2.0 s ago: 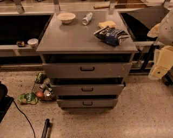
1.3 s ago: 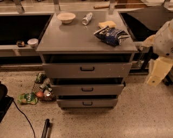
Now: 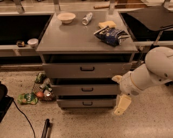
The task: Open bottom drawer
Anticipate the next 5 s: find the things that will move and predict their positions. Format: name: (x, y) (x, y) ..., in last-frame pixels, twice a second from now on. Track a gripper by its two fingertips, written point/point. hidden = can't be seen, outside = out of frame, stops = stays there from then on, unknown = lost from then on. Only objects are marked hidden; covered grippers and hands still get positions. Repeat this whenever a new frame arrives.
robot gripper with yellow fingers: (112, 79)/(116, 114) (107, 82)/(110, 116) (100, 89)/(106, 120) (96, 95)/(103, 124) (93, 99)/(100, 126) (91, 101)/(98, 127) (90, 103)/(95, 127) (91, 105)/(95, 129) (91, 107)/(95, 130) (91, 108)/(95, 131) (92, 108)/(95, 129)

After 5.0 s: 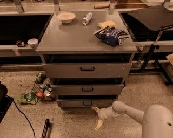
gray drawer with black handle: (87, 101) (87, 101) (87, 101) (87, 101) (87, 101) (87, 101) (87, 102) (87, 104) (87, 106) stops
robot gripper with yellow fingers: (92, 108)/(95, 129) (93, 105)/(96, 125) (95, 101)/(99, 121) (96, 97)/(98, 117) (98, 96)/(99, 116) (97, 97)/(98, 114) (96, 98)/(96, 110) (96, 102)/(96, 109) (95, 108)/(95, 112) (93, 109)/(94, 112) (91, 112)/(92, 113)

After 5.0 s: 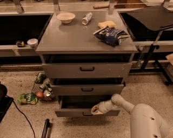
gray drawer with black handle: (87, 106) (87, 106) (87, 106) (87, 106) (87, 107) (87, 108) (88, 111) stops
robot gripper with yellow fingers: (91, 112)/(92, 113) (91, 109)/(92, 116) (91, 104)/(95, 121) (91, 103)/(96, 123) (90, 107)/(94, 121) (90, 111)/(92, 119) (89, 116)/(91, 120) (89, 118)/(90, 121) (88, 118)/(89, 122) (88, 119)/(89, 122) (87, 119)/(89, 124)

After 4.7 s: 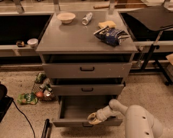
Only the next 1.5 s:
robot gripper with yellow fingers: (88, 119)/(89, 122) (87, 119)/(89, 124) (87, 119)/(90, 126) (87, 119)/(90, 128)

